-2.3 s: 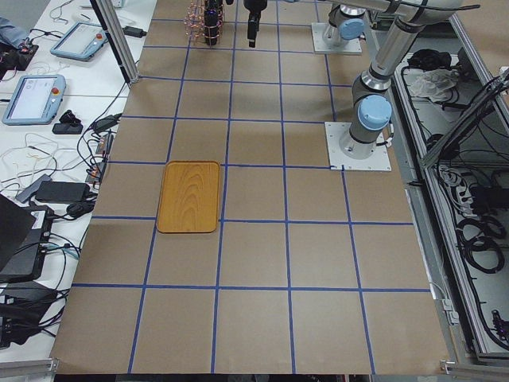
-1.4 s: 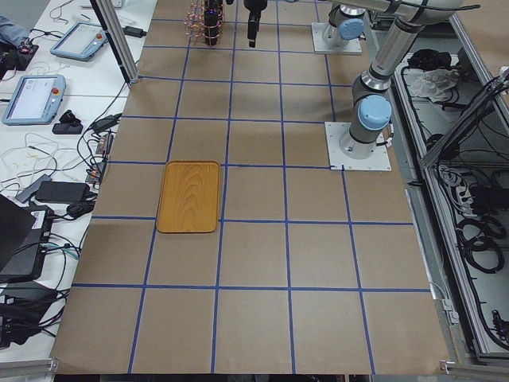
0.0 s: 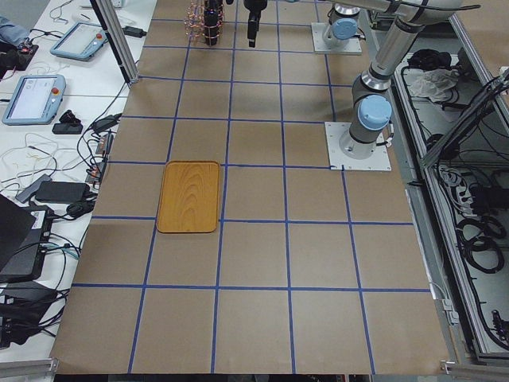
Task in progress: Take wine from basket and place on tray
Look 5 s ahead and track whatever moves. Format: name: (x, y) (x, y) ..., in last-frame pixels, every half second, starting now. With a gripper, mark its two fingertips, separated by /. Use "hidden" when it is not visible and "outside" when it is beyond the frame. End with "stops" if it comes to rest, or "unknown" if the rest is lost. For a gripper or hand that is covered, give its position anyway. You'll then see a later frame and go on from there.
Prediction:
dark wine bottle: (213, 17) (213, 17) (213, 17) (213, 17) (213, 17) (213, 17) (214, 7) (219, 2) (224, 3) (229, 12) (236, 34)
robot's right gripper: outside outside outside outside outside outside outside outside outside outside (236, 14)/(238, 10)

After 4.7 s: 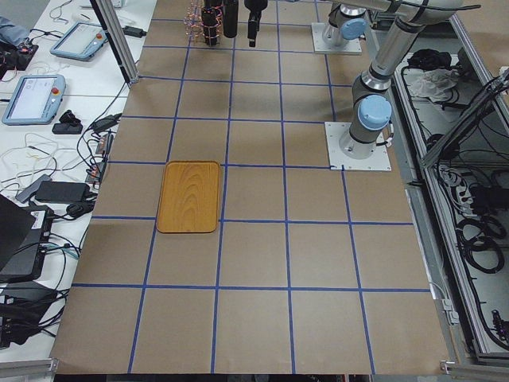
dark wine bottle: (231, 14) (239, 43) (246, 65) (250, 75) (252, 79) stops
robot's left gripper: (253, 47)/(256, 32) (253, 47)/(256, 32) (253, 47)/(256, 32) (253, 46)/(256, 31) (253, 46)/(257, 31) (253, 46)/(257, 31) (252, 46)/(254, 31) (249, 36)/(248, 21) (248, 33)/(248, 18) (241, 48)/(241, 34) (246, 63)/(245, 50)
robot's right gripper: outside (240, 23)/(242, 19) (250, 49)/(252, 45) (254, 58)/(257, 54) (254, 59)/(258, 54) (249, 55)/(255, 44) (237, 40)/(243, 29) (228, 15)/(233, 5) outside stops

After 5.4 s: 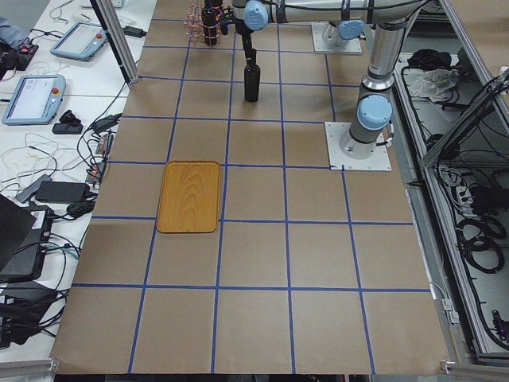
robot's left gripper: (250, 63)/(248, 51) (254, 64)/(252, 52) (257, 63)/(256, 54) (257, 62)/(257, 58) (256, 62)/(256, 58) (255, 62)/(255, 60) (253, 63)/(252, 58) (247, 63)/(246, 52) (245, 66)/(244, 56) (246, 66)/(245, 58) (248, 65)/(247, 59)

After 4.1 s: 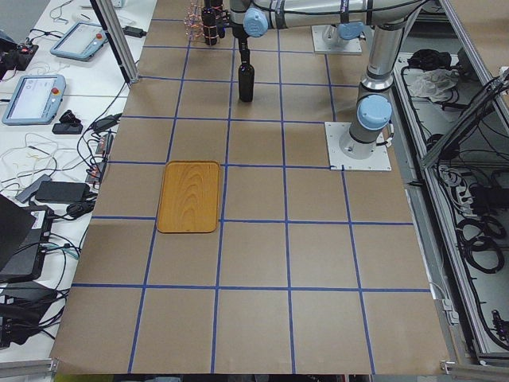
dark wine bottle: (246, 79) (245, 78) (245, 78) (238, 90) (224, 115) (209, 140) (198, 161) (192, 177) (187, 191) stops
robot's left gripper: (245, 66)/(244, 56) (247, 66)/(246, 58) (247, 64)/(247, 59) (241, 62)/(240, 57) (224, 80)/(224, 74) (210, 121)/(212, 115) (194, 153)/(196, 145) (187, 172)/(190, 165) (185, 180)/(188, 173) (185, 186)/(189, 172) (187, 183)/(193, 161)

